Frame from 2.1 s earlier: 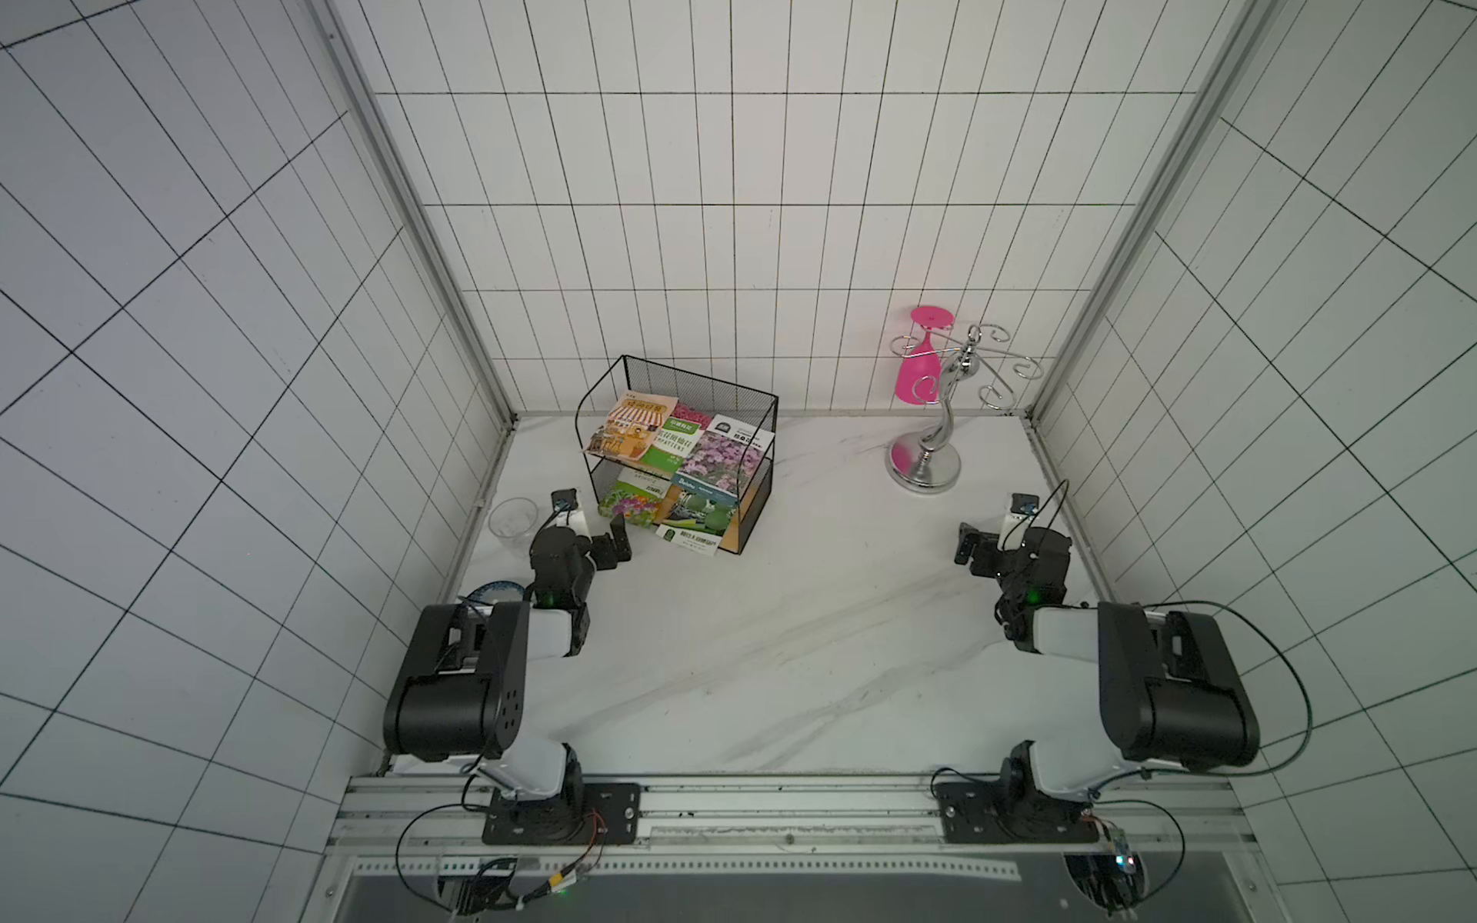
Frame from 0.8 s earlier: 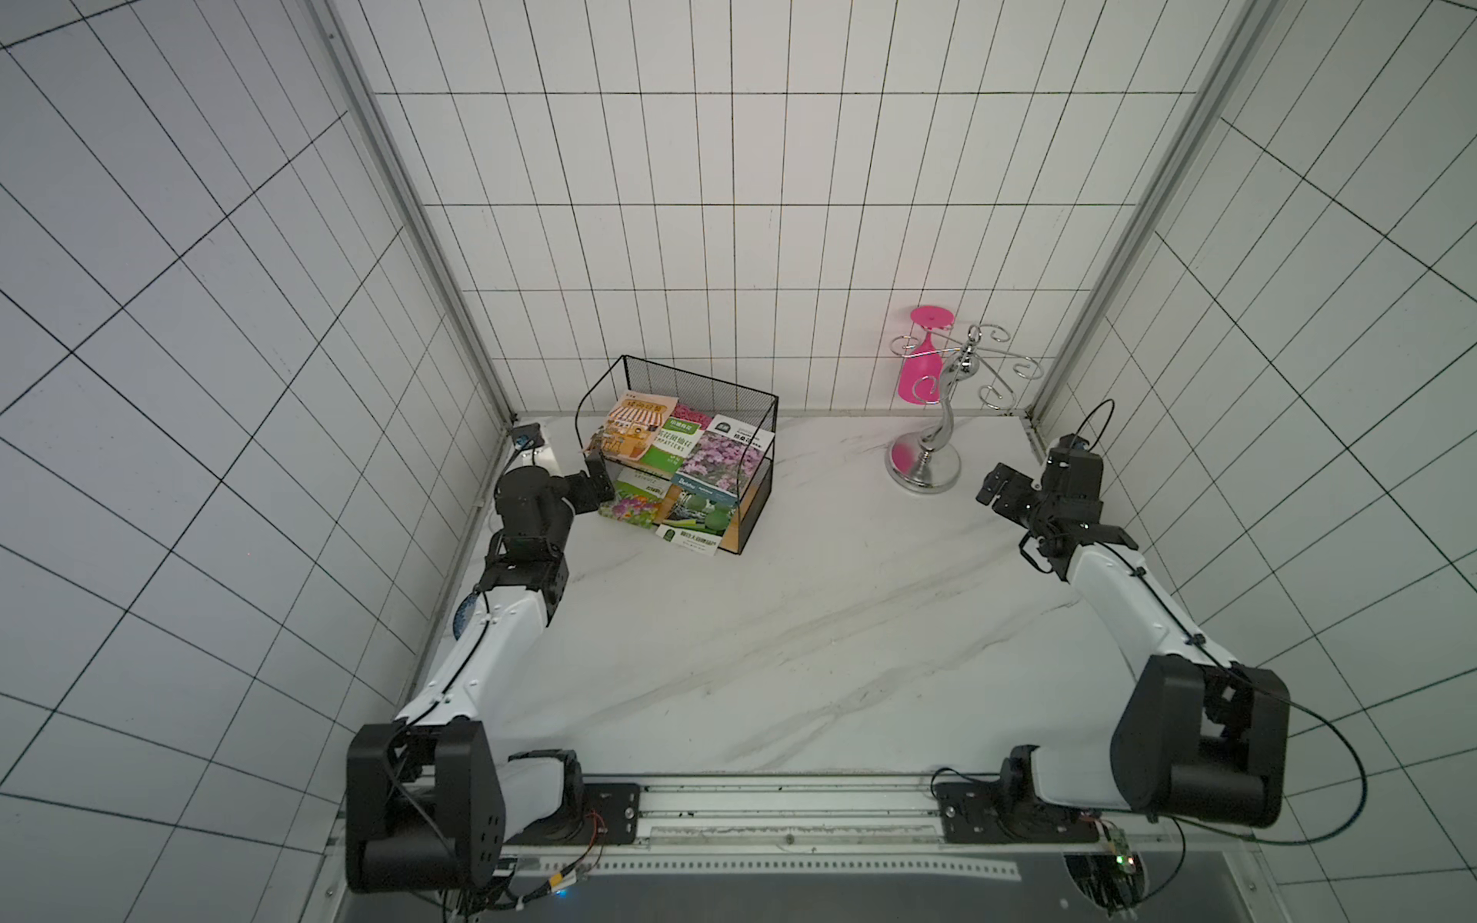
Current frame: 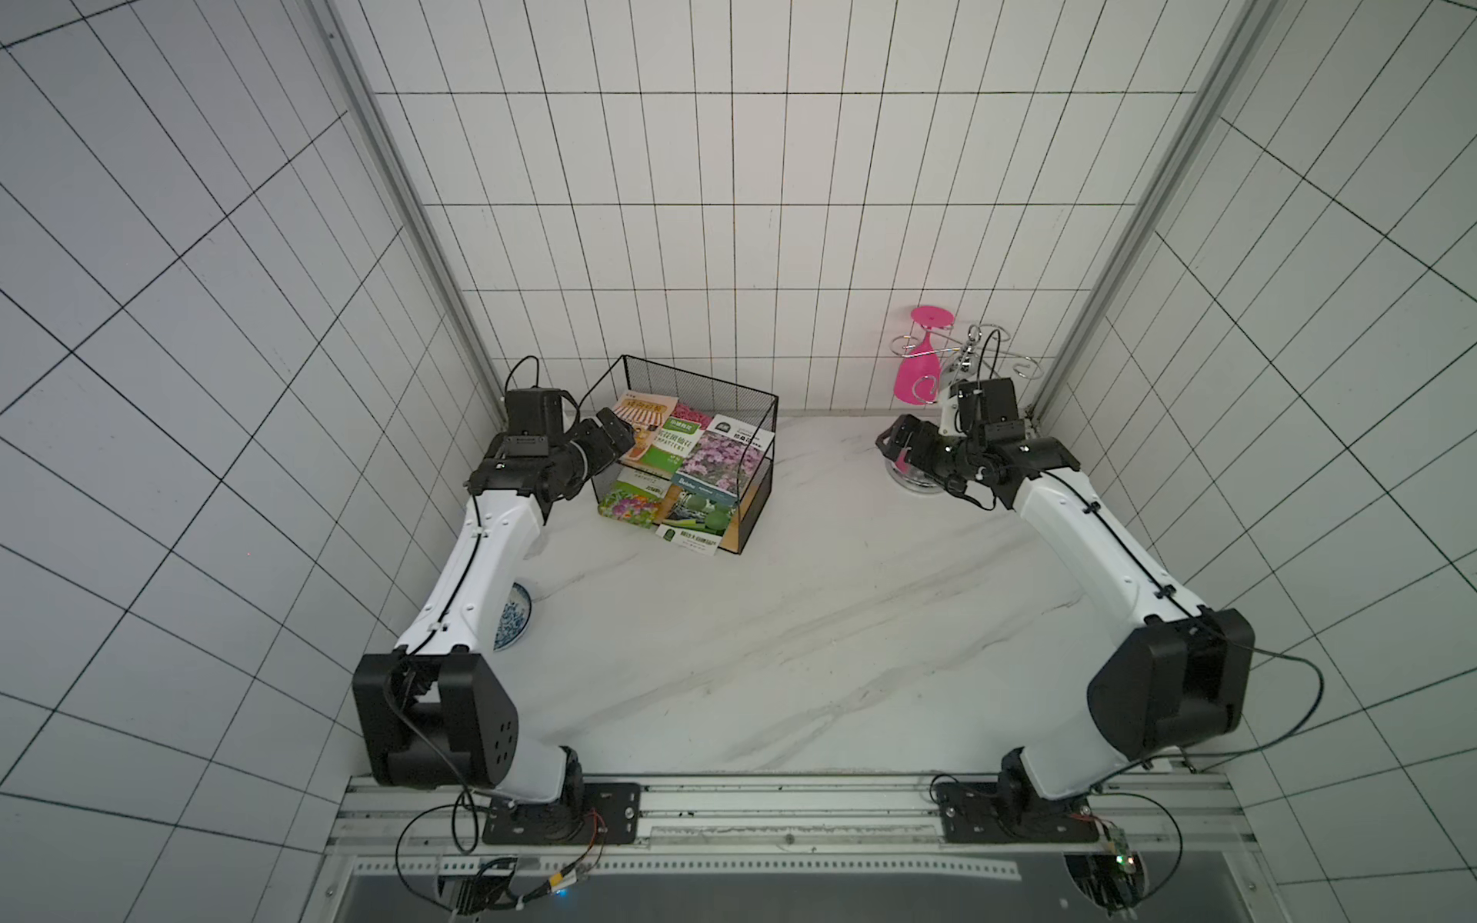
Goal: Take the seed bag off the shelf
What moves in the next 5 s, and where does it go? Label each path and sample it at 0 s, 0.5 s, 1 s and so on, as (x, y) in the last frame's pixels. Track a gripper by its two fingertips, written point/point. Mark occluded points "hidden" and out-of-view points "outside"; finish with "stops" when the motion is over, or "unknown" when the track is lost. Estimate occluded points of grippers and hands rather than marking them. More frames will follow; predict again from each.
robot's left gripper: (591, 465)/(632, 429) (609, 483)/(637, 439) (609, 476)/(634, 431) (611, 475)/(637, 431) (624, 473)/(653, 431) (614, 475)/(646, 433) stops
robot's right gripper: (876, 442)/(922, 468) (785, 415)/(829, 435) (746, 421)/(777, 438) (758, 414)/(773, 424) (787, 387)/(802, 402) (741, 418)/(763, 435) (750, 429)/(764, 440) (747, 424)/(754, 430) (760, 418)/(762, 421) stops

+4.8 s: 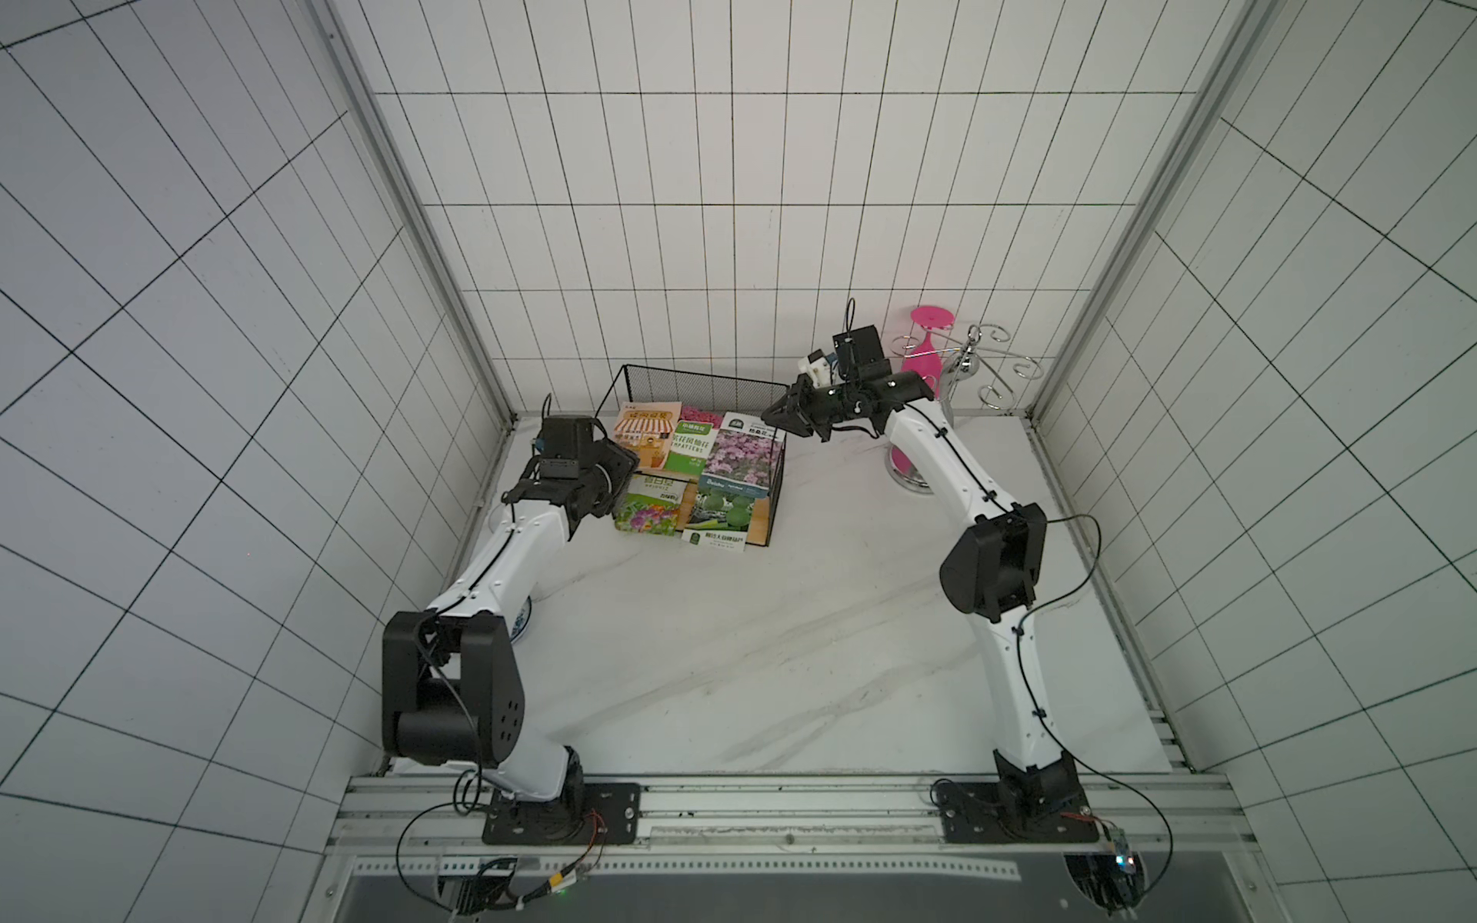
orange seed bag: (644, 436) (644, 436) (651, 432) (653, 434) (651, 438) (653, 446) (649, 466) (645, 532) (630, 589) (605, 598) (606, 606)
robot's left gripper: (617, 484)/(633, 454) (617, 472)/(628, 451) (623, 461)/(625, 458) (623, 459)/(623, 458) (617, 452)/(617, 452) (619, 460)/(620, 459) (614, 469)/(614, 469) (609, 537)/(610, 536) (604, 598)/(605, 597) (581, 617)/(581, 616) (563, 661)/(574, 608)
robot's right gripper: (763, 415)/(767, 420) (761, 417)/(766, 422) (763, 422)/(767, 426) (763, 422)/(768, 427) (770, 421)/(786, 436) (774, 406)/(804, 437) (780, 411)/(811, 441) (787, 425)/(820, 454) (791, 440)/(825, 469) stops

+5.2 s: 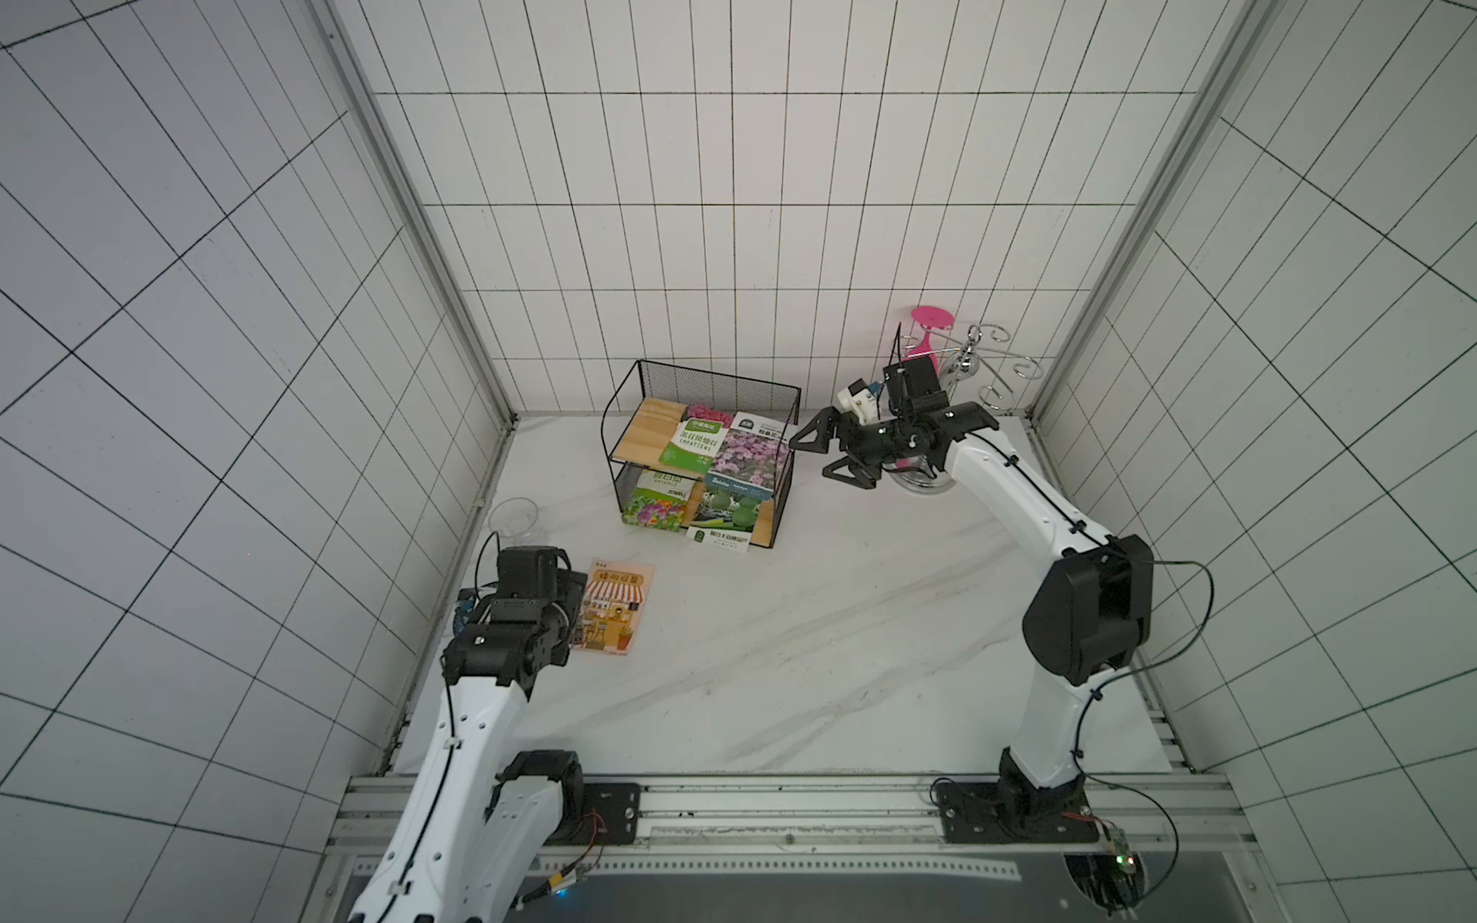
robot's left gripper: (559, 633)/(572, 580) (623, 545)/(643, 506) (684, 494)/(704, 462) (706, 481)/(722, 455) (711, 481)/(725, 457) (713, 481)/(726, 457) (713, 481)/(726, 459) (711, 481)/(724, 459) (702, 482)/(717, 460) (695, 455)/(719, 429) (710, 409)/(747, 372)
robot's right gripper: (790, 444)/(823, 472) (786, 424)/(818, 452) (786, 427)/(818, 455) (784, 427)/(817, 456) (769, 415)/(801, 442) (769, 428)/(790, 445) (763, 428)/(786, 448) (767, 410)/(790, 446) (778, 411)/(804, 445) (795, 429)/(845, 440) (790, 434)/(846, 421)

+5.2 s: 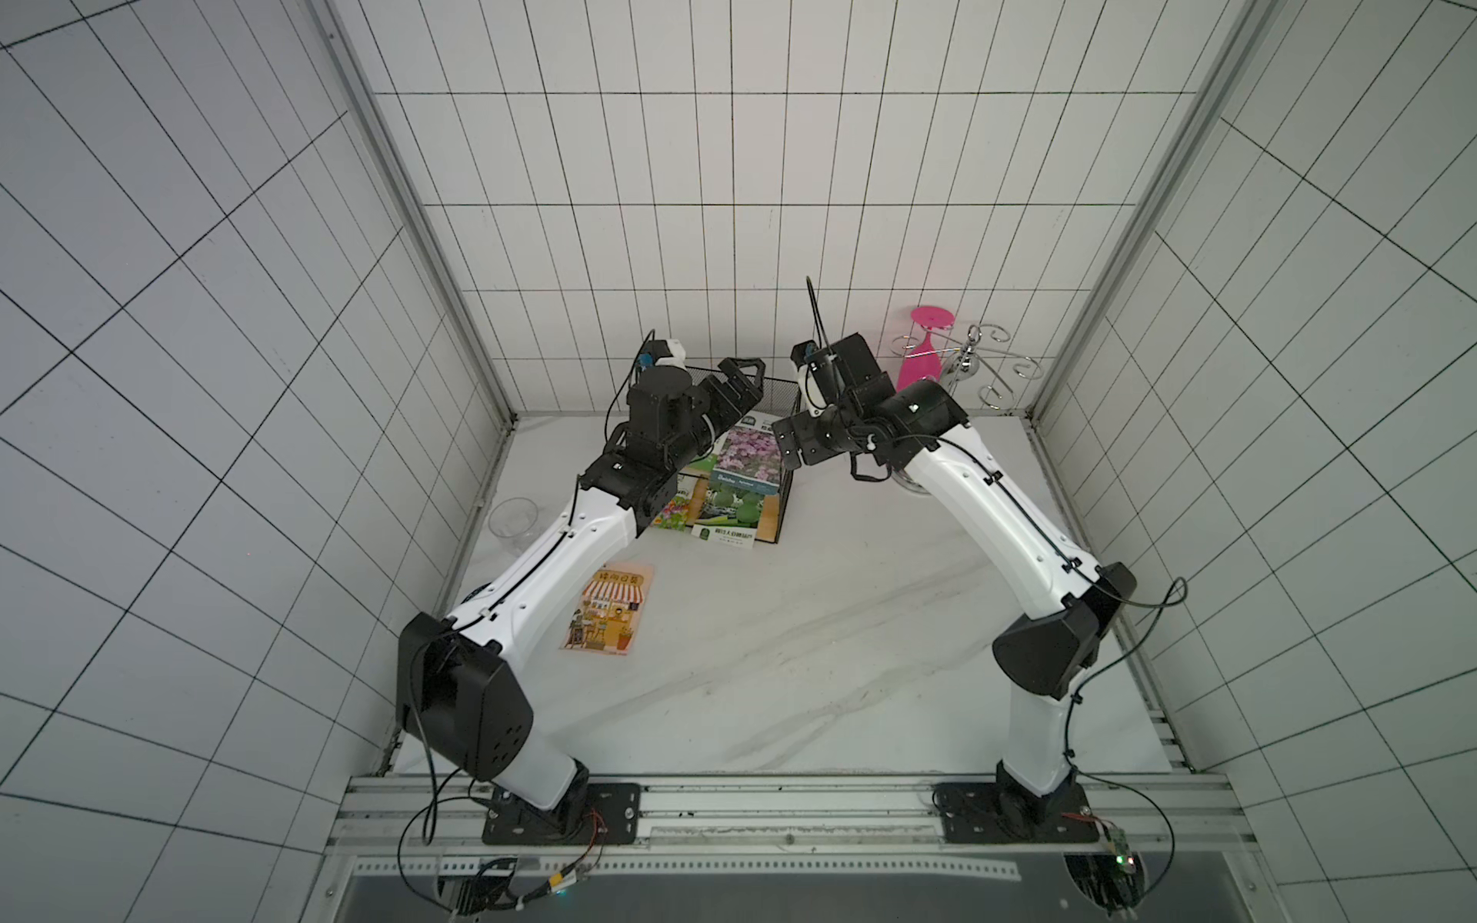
purple flower seed bag: (752, 452) (752, 452) (752, 452) (752, 452) (752, 452) (752, 452) (752, 452) (750, 454) (740, 456) (722, 486) (706, 533)
robot's left gripper: (725, 398)/(761, 363) (734, 400)/(770, 366) (716, 404)/(759, 372) (650, 435)/(698, 404) (681, 502)/(718, 468) (710, 490)/(733, 461) (718, 482)/(733, 463) (717, 480)/(727, 468) (717, 466)/(719, 463) (700, 491)/(701, 490) (681, 542)/(681, 541)
robot's right gripper: (779, 442)/(837, 420) (772, 442)/(827, 407) (767, 439)/(825, 409) (822, 423)/(878, 411) (788, 419)/(837, 419) (777, 419)/(828, 426) (777, 419)/(824, 428) (777, 420)/(823, 428) (777, 421)/(820, 428) (772, 429)/(808, 434) (773, 435)/(811, 439)

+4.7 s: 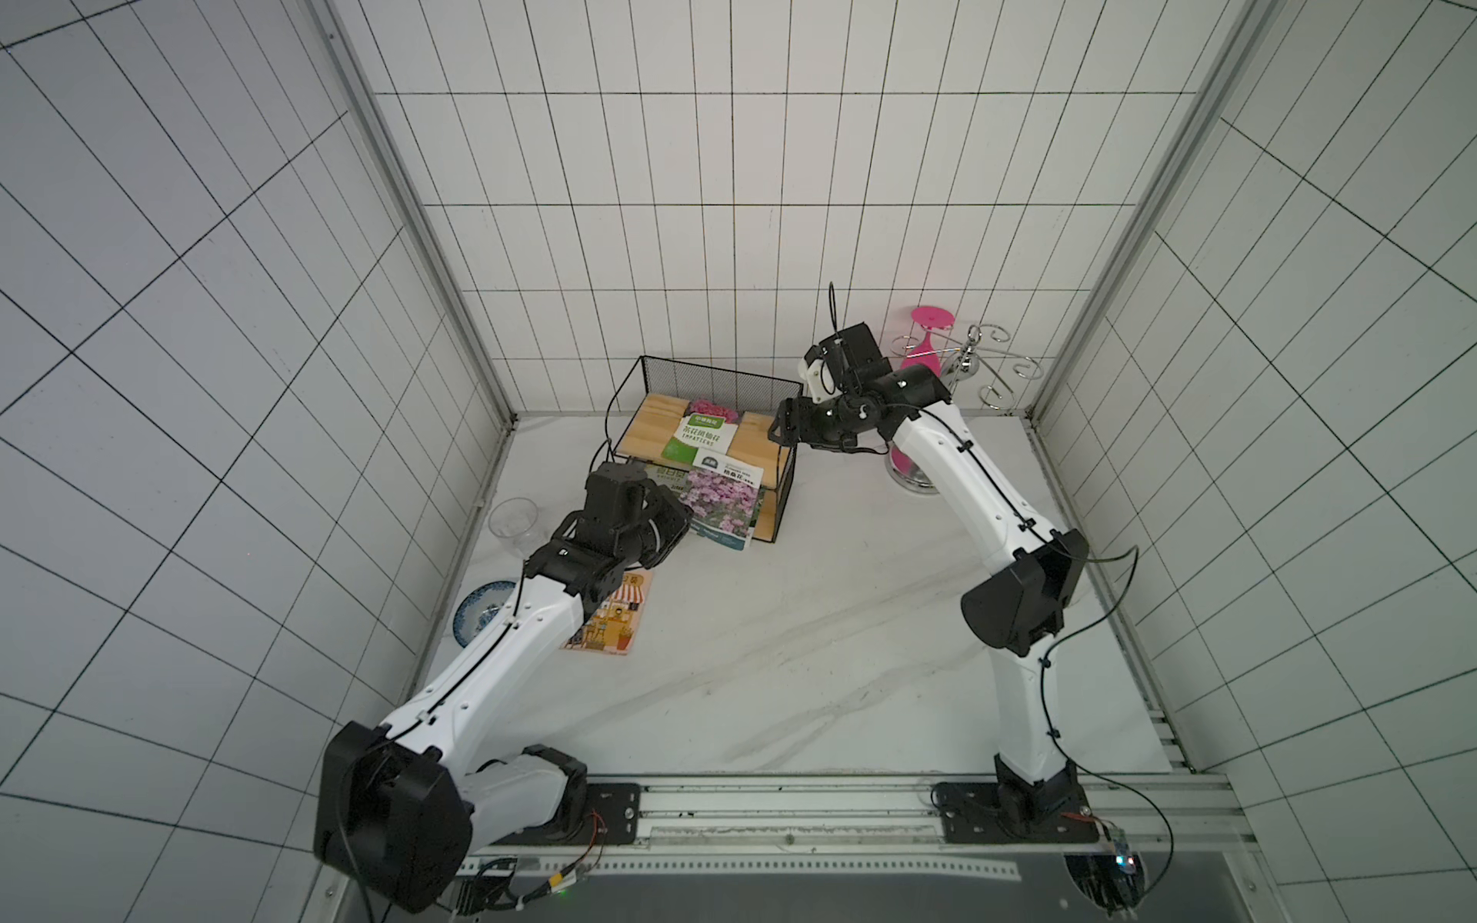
purple flower seed bag: (715, 498) (699, 556) (728, 583) (741, 607) stops
robot's left gripper: (691, 511)/(691, 510) (678, 558)/(679, 557) (709, 586)/(709, 585) (695, 630)/(719, 599) (658, 598)/(693, 550) (645, 528)/(677, 481) (661, 497)/(695, 455) (668, 477)/(702, 435) (672, 468)/(706, 427) stops

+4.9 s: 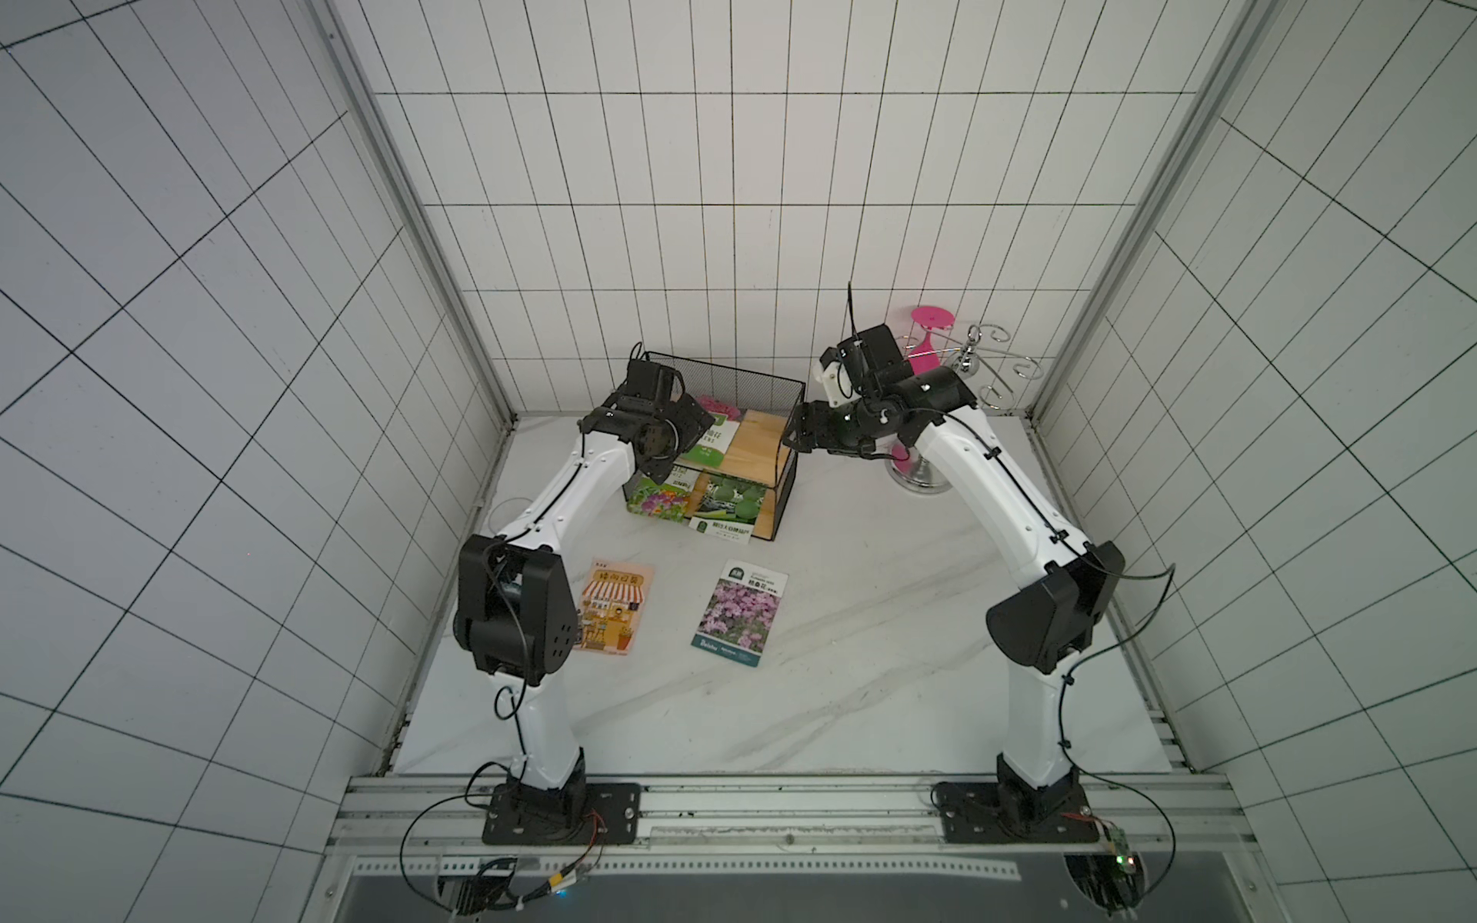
green, white and pink seed bag: (706, 434) (706, 434) (705, 435) (696, 440) (689, 445) (681, 455) (717, 528) (770, 582) (835, 602) stops
robot's left gripper: (674, 462)/(709, 421) (675, 475)/(709, 435) (686, 475)/(709, 443) (680, 476)/(695, 454) (684, 460)/(685, 457) (675, 466)/(676, 465) (690, 539)/(691, 538) (769, 588)/(770, 587) (822, 614)/(843, 595) (785, 601)/(820, 570) (648, 554)/(679, 511)
robot's right gripper: (785, 440)/(823, 444) (785, 440)/(823, 444) (784, 446)/(821, 450) (784, 446)/(821, 451) (784, 447)/(821, 451) (787, 448)/(825, 452) (798, 439)/(836, 443) (793, 445)/(831, 449) (801, 447)/(840, 449) (831, 462)/(871, 466) (819, 488)/(870, 502)

